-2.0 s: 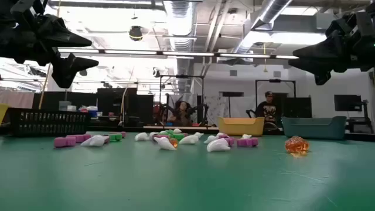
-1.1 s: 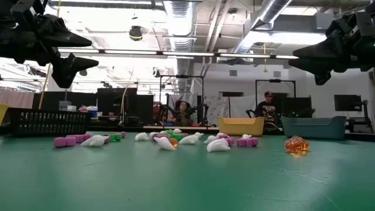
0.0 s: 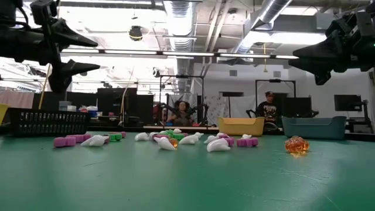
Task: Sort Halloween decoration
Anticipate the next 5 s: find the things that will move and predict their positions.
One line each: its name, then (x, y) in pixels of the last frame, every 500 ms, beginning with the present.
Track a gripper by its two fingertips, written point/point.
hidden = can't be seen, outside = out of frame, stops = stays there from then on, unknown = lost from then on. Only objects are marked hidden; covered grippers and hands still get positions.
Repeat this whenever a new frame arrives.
orange translucent pumpkin: (296, 144) (296, 144) (296, 144) (296, 144) (296, 144) (299, 144) (301, 144) (296, 143) (288, 141) (281, 141) (234, 107)
robot's left gripper: (99, 67)/(99, 48) (96, 72)/(99, 54) (109, 5)/outside outside outside outside stops
robot's right gripper: (280, 65)/(277, 72) (278, 52)/(276, 63) (278, 22)/(275, 33) (282, 40)/(277, 47) (305, 90)/(289, 91) (307, 124)/(288, 123) (307, 140)/(288, 137) (297, 137)/(282, 135) (287, 135)/(282, 134) (280, 133)/(280, 133) (231, 100)/(231, 100)

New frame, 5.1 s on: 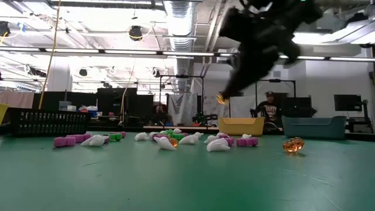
orange translucent pumpkin: (222, 98) (182, 62) (136, 66) (91, 71) (69, 79) (77, 95) (78, 107) hidden hidden hidden hidden
robot's right gripper: (221, 93)/(221, 93) (178, 64)/(178, 64) (116, 54)/(116, 54) (79, 58)/(79, 58) (74, 80)/(74, 80) (78, 103)/(79, 104) (78, 104)/(82, 105) (85, 85)/(91, 88) (173, 27)/(173, 30) outside/(254, 1) (301, 12)/(301, 20)

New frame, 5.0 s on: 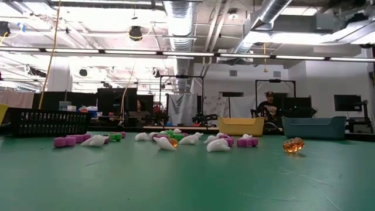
robot's left gripper: outside outside outside outside outside (116, 4)/outside (116, 6)/outside stops
robot's right gripper: (301, 12)/(301, 20) (287, 42)/(283, 52) (281, 91)/(273, 98) (272, 126)/(264, 127) (288, 116)/(283, 117) (286, 122)/(283, 120) (295, 118)/(290, 115) (301, 119)/(286, 120) (298, 123)/(275, 121) (287, 127)/(268, 125) (285, 170)/(269, 163)

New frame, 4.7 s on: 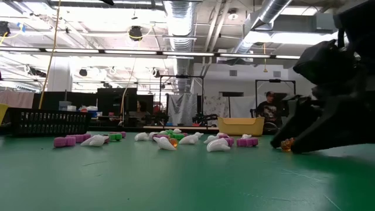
orange translucent pumpkin: (291, 145) (290, 144) (289, 144) (276, 134) (262, 123) hidden hidden hidden hidden hidden hidden
robot's left gripper: (114, 7)/outside (113, 7)/outside (113, 7)/outside (113, 7)/outside (113, 5)/outside outside outside outside stops
robot's right gripper: (285, 142)/(268, 138) (289, 179)/(275, 172) (284, 174)/(280, 171) (270, 145)/(268, 146) (226, 115)/(227, 117) (176, 76)/(178, 77) (139, 58)/(142, 60) (89, 54)/(93, 57) (63, 65)/(68, 67) (71, 84)/(75, 85) (67, 95)/(71, 97)

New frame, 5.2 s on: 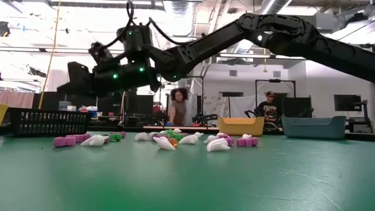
robot's left gripper: outside outside outside outside outside outside outside (106, 1)/outside stops
robot's right gripper: (67, 91)/(72, 92) (67, 95)/(76, 98) (74, 84)/(83, 93) (131, 9)/(131, 18) outside outside/(276, 6) (264, 25)/(261, 35) (228, 55)/(226, 64) (179, 80)/(176, 89) (173, 124)/(171, 127) (180, 136)/(178, 137)

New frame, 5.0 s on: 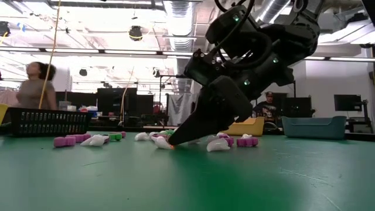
orange translucent pumpkin: (169, 143) (168, 143) hidden hidden (171, 142) (175, 141) (180, 141) stops
robot's right gripper: (180, 136)/(178, 137) (174, 130)/(171, 129) (170, 140)/(167, 137) (167, 153)/(168, 151) (171, 158)/(172, 157) (166, 142)/(166, 142) (159, 98)/(159, 98) (185, 125)/(183, 127) (193, 136)/(190, 135) (188, 140)/(185, 138) (190, 148)/(188, 147)

